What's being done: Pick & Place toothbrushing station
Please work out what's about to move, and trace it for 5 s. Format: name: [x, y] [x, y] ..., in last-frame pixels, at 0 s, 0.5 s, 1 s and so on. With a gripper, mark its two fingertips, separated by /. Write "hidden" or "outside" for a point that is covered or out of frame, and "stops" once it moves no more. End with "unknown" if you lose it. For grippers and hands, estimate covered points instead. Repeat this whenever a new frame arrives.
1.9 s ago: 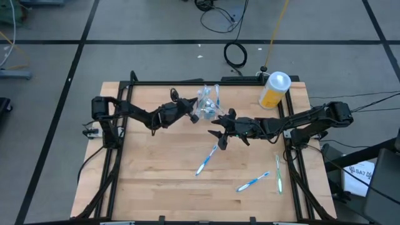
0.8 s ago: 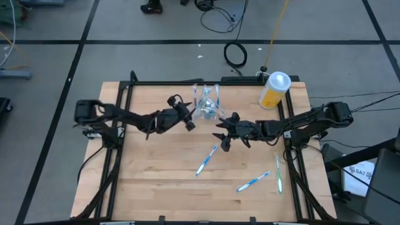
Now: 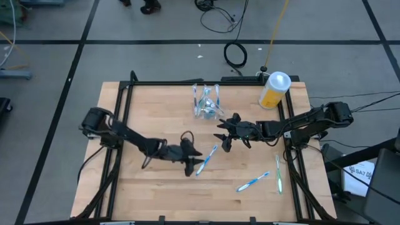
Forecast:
blue and white toothbrush: [206, 161] [208, 160] [209, 156] [197, 140] [186, 122] [191, 124] [196, 129] [200, 131] [200, 132] [198, 134] [196, 134]
robot's left gripper: [202, 155]/[203, 161] [203, 159]/[205, 165] [202, 159]/[202, 160] [193, 145]/[193, 146] [175, 121]/[175, 121] [185, 133]/[185, 133] [191, 136]/[191, 137] [194, 136]/[194, 136] [194, 136]/[194, 137] [194, 135]/[194, 137] [192, 131]/[193, 137]
robot's right gripper: [214, 134]/[217, 126] [213, 133]/[216, 126] [212, 132]/[215, 125] [212, 131]/[215, 124] [210, 130]/[213, 123] [199, 131]/[201, 123] [200, 135]/[199, 126] [200, 138]/[199, 130] [199, 133]/[199, 131] [198, 133]/[198, 132] [199, 130]/[199, 129]

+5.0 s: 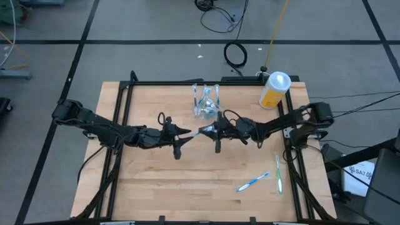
blue and white toothbrush: [196, 134] [226, 106] [223, 106] [219, 107] [217, 108] stops
blue and white toothbrush: [252, 182] [252, 182] [252, 182] [252, 182] [252, 182] [252, 182] [252, 182] [252, 182] [249, 180] [233, 173] [216, 165]
robot's left gripper: [192, 131]/[193, 137] [190, 133]/[192, 138] [189, 133]/[191, 139] [189, 133]/[191, 139] [189, 133]/[191, 139] [188, 134]/[190, 139] [188, 133]/[190, 139] [188, 134]/[190, 140] [188, 134]/[190, 140] [188, 134]/[190, 140] [191, 144]/[192, 149]
robot's right gripper: [199, 130]/[199, 129] [225, 102]/[225, 102] [227, 99]/[227, 98] [222, 105]/[224, 103] [221, 110]/[225, 106] [225, 149]/[227, 144] [246, 178]/[247, 172] [256, 189]/[254, 181] [255, 184]/[252, 178] [248, 180]/[248, 180] [222, 170]/[222, 170]

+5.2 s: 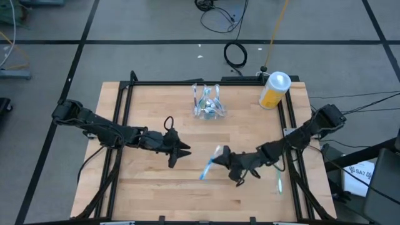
blue and white toothbrush: [209, 162] [204, 157] [203, 153] [203, 151] [203, 149] [203, 147] [203, 142] [202, 135] [199, 128] stops
robot's left gripper: [191, 148]/[191, 153] [196, 151]/[197, 155] [202, 154]/[202, 158] [202, 154]/[203, 156] [203, 154]/[203, 154] [203, 152]/[203, 152] [203, 150]/[203, 151] [202, 141]/[202, 141] [198, 132]/[198, 133] stops
robot's right gripper: [213, 162]/[213, 162] [206, 155]/[206, 155] [204, 151]/[204, 151] [204, 150]/[204, 150] [204, 150]/[204, 150] [204, 150]/[204, 149] [203, 147]/[203, 144] [208, 141]/[209, 136] [206, 134]/[209, 128] [200, 129]/[202, 123] [198, 129]/[199, 124]

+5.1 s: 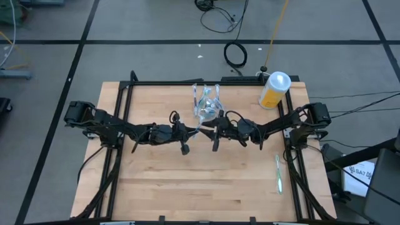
blue and white toothbrush: [199, 128] [198, 126] [198, 124] [197, 122] [198, 124] [198, 125] [199, 116] [192, 105] stops
robot's left gripper: [198, 130]/[198, 131] [198, 130]/[198, 131] [197, 127]/[199, 132] [202, 126]/[203, 133] [200, 126]/[202, 133] [201, 129]/[201, 130] [198, 120]/[199, 120] [195, 101]/[195, 101] [196, 98]/[196, 99] [195, 104]/[196, 106] [194, 103]/[197, 107]
robot's right gripper: [198, 128]/[199, 124] [199, 127]/[199, 126] [199, 126]/[199, 125] [197, 126]/[197, 126] [197, 127]/[197, 126] [197, 127]/[198, 126] [200, 123]/[202, 117] [209, 122]/[212, 115] stops

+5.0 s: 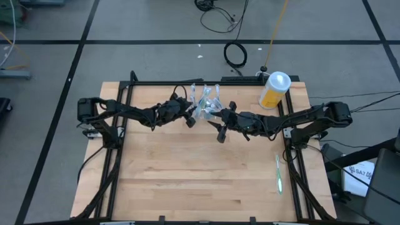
green and white toothbrush: [279, 175] [279, 175] [279, 175] [279, 175] [279, 175] [278, 175] [276, 173] [259, 153] [233, 121] [227, 105] [223, 103]
robot's left gripper: [194, 103]/[197, 107] [188, 103]/[193, 110] [190, 121]/[194, 129] [192, 128]/[194, 136] stops
robot's right gripper: [208, 120]/[211, 113] [208, 127]/[211, 120] [215, 152]/[218, 146] [256, 169]/[262, 165] [277, 164]/[285, 162] [277, 164]/[283, 163] [276, 164]/[276, 164] [252, 155]/[252, 155] [232, 117]/[233, 117] [226, 99]/[226, 99] [223, 100]/[223, 100]

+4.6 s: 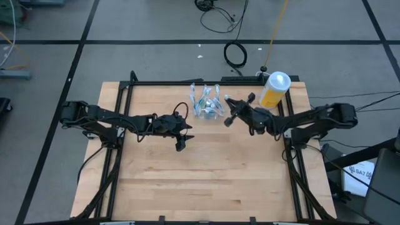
robot's left gripper: [192, 128]/[194, 136] [192, 128]/[194, 136] [192, 128]/[194, 136] [191, 127]/[193, 136] [182, 124]/[184, 133] [157, 114]/[158, 124] [150, 116]/[151, 126] [155, 117]/[157, 127] [155, 117]/[157, 126] [158, 127]/[158, 137] [159, 126]/[159, 136]
robot's right gripper: [225, 99]/[226, 98] [223, 99]/[223, 99] [224, 105]/[224, 104] [225, 107]/[226, 106] [229, 118]/[232, 113] [247, 139]/[246, 132] [254, 143]/[252, 137] [255, 147]/[253, 141] [253, 140]/[252, 134] stops

